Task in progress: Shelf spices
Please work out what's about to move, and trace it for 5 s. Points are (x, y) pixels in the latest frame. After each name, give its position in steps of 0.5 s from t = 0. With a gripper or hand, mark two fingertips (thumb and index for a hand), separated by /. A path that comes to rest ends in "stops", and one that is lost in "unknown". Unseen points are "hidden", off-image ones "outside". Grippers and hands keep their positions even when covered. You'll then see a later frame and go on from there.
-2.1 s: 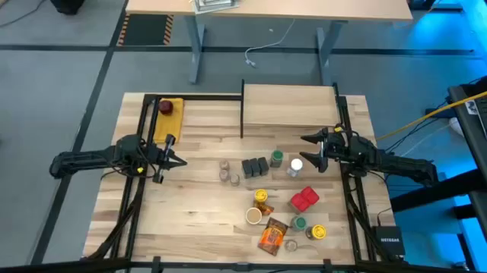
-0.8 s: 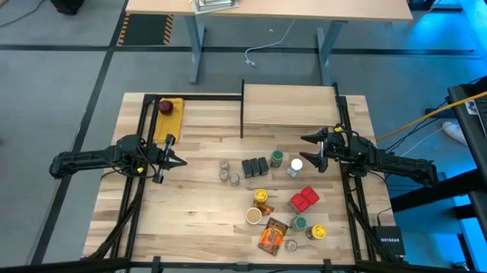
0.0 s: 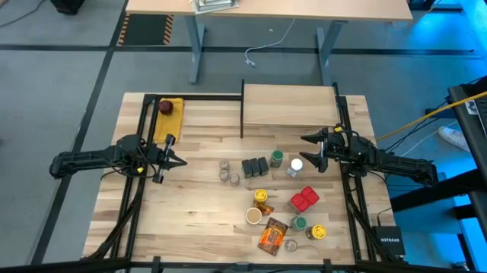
robot's left gripper: (187, 164)/(187, 164) (187, 164)/(187, 164) (187, 163)/(187, 164) (185, 154)/(185, 154) (167, 133)/(167, 134) (176, 137)/(176, 137) stops
robot's right gripper: (299, 153)/(301, 138) (300, 151)/(301, 137) (303, 147)/(304, 132) (304, 144)/(305, 129) (289, 139)/(292, 121) (277, 137)/(278, 117) (266, 138)/(268, 118) (271, 162)/(272, 141) (275, 162)/(280, 144) (275, 167)/(279, 150) (276, 162)/(277, 153)

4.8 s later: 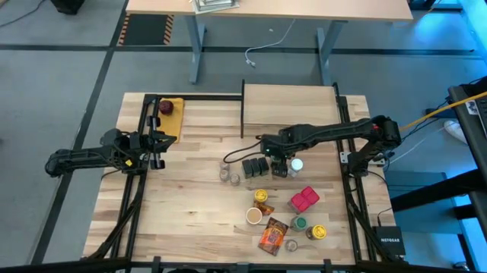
green-capped spice bottle: (276, 159) (276, 159) (274, 155) (269, 141) (267, 116) (262, 98) hidden (318, 93) (325, 89) stops
hand on the left: outside outside outside outside (462, 10)/(459, 16) (384, 3)/(376, 10) (356, 2)/(351, 7) outside outside outside outside
robot's right gripper: (275, 165)/(278, 151) (276, 163)/(277, 152) (276, 158)/(278, 148) (271, 146)/(273, 135) (271, 116)/(275, 105) (268, 98)/(272, 88) (293, 91)/(299, 82) (319, 89)/(329, 86) (326, 84)/(337, 84) stops

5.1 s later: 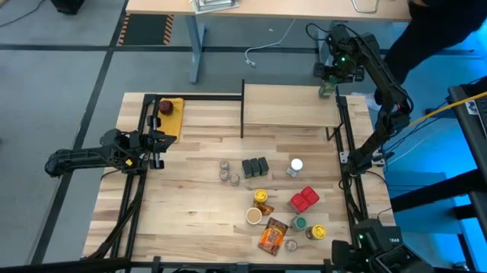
hand on the left: outside outside outside outside outside outside outside (402, 12)/(397, 23) (400, 14)/(399, 24) (398, 16)/(403, 26) (401, 39)/(400, 47)
robot's right gripper: (326, 82)/(338, 83) (325, 82)/(339, 83) (327, 72)/(340, 74) (308, 79)/(321, 77) (301, 92)/(314, 88) (304, 93)/(316, 89) (308, 92)/(321, 88) (311, 91)/(324, 86) (312, 90)/(325, 86) stops

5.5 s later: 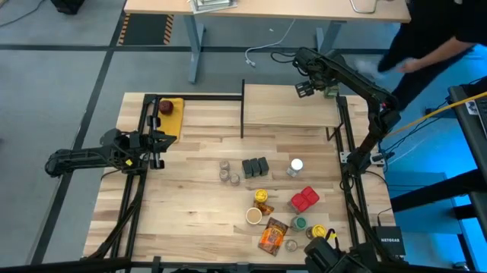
small silver-lidded shaker: (291, 246) (291, 246) (291, 246) (291, 246) (291, 246) (291, 246) (291, 246) (291, 246) (291, 246) (290, 249) (289, 256)
hand on the left: (403, 61)/(396, 69) (357, 55)/(353, 61) (307, 2)/(301, 8) outside (262, 8)/(269, 13) (203, 4)/(202, 10) (179, 12)/(183, 19) (174, 10)/(170, 16) outside outside outside
robot's right gripper: (313, 91)/(326, 87) (311, 86)/(324, 81) (313, 88)/(326, 83) (315, 88)/(328, 83) (313, 90)/(326, 84) (298, 115)/(309, 106) (300, 173)/(308, 160) (302, 213)/(307, 199) (297, 229)/(301, 215) (296, 235)/(300, 220) (297, 230)/(301, 215)

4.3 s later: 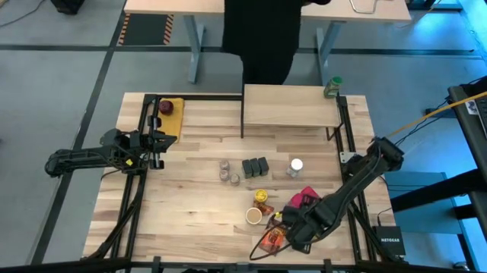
small silver-lidded shaker: (291, 246) (290, 253) (289, 259) (288, 263) stops
robot's right gripper: (297, 234)/(301, 219) (297, 229)/(301, 215) (297, 227)/(301, 213) (295, 225)/(299, 211) (295, 226)/(299, 211) (295, 226)/(299, 211) (294, 225)/(298, 210) (282, 227)/(286, 213) (269, 250)/(274, 230) outside/(295, 256) outside/(293, 254)

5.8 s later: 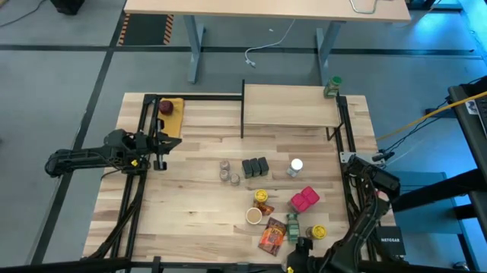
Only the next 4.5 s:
robot's right gripper: outside/(289, 256) outside/(288, 255) outside/(288, 254) outside/(286, 257) (283, 268)/(283, 257) (275, 267)/(276, 255) (251, 247)/(251, 235) (225, 207)/(226, 195) (220, 197)/(220, 187) (220, 200)/(221, 189)

